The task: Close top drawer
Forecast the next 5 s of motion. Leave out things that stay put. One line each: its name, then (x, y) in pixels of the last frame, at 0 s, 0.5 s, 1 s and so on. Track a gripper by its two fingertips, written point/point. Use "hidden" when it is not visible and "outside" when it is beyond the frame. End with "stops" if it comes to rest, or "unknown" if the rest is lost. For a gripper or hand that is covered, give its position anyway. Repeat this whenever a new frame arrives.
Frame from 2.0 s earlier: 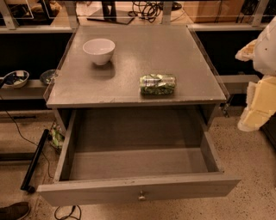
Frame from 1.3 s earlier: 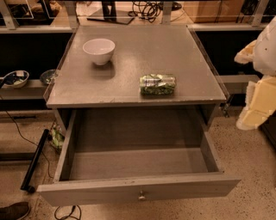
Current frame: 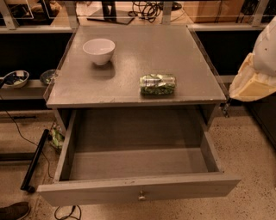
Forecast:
white gripper with yellow fingers: (230, 91)/(231, 95) (233, 100)/(234, 105) (233, 113)/(235, 119) (227, 128)/(228, 134) (224, 140)/(225, 146) (219, 157)/(220, 162) (211, 171)/(212, 176) (210, 176)/(211, 180) (207, 189)/(208, 194) (203, 196)/(204, 201) (198, 198)/(198, 202)

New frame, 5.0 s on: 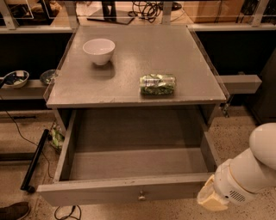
grey wooden drawer: (139, 154) (139, 154) (139, 154) (139, 153) (138, 152) (138, 142) stops
white gripper with yellow fingers: (198, 198)/(198, 202) (192, 194)/(193, 198) (191, 193)/(191, 197) (191, 191)/(191, 202) (193, 186)/(189, 216) (198, 168)/(192, 218) (194, 176)/(189, 214) (191, 188)/(190, 200) (188, 189)/(189, 193) (183, 184)/(184, 188) (176, 177)/(176, 180)

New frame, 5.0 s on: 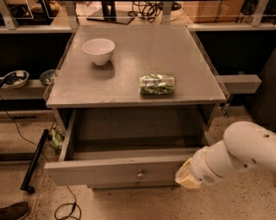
grey wooden drawer: (138, 142) (137, 141) (137, 140) (137, 140) (137, 134) (136, 130) stops
white gripper with yellow fingers: (176, 177)/(176, 180) (173, 173)/(173, 177) (170, 170)/(170, 174) (170, 168)/(169, 181) (175, 156)/(170, 194) (177, 150)/(170, 195) (171, 163)/(168, 182) (169, 169)/(169, 173) (165, 165)/(166, 168) (164, 159)/(164, 163) (167, 153)/(167, 156)

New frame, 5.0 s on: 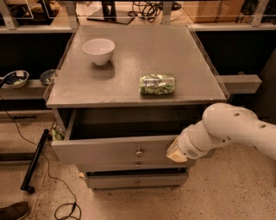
grey wooden drawer: (136, 130) (136, 130) (136, 130) (136, 129) (136, 129) (136, 127) (136, 121) stops
white gripper with yellow fingers: (167, 153)/(167, 156) (168, 151)/(168, 154) (166, 152)/(166, 156) (165, 152)/(165, 156) (164, 152)/(164, 156) (166, 147)/(164, 162) (172, 132)/(163, 177) (171, 135)/(163, 173) (167, 144)/(163, 164) (164, 150)/(164, 154) (162, 145)/(162, 148)

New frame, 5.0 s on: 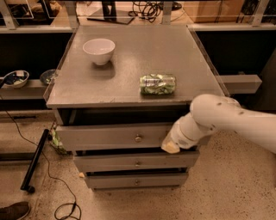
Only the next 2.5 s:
white gripper with yellow fingers: (162, 145)/(162, 148) (160, 141)/(160, 144) (158, 136)/(158, 140) (157, 134)/(157, 137) (157, 133)/(155, 142) (157, 132)/(154, 147)

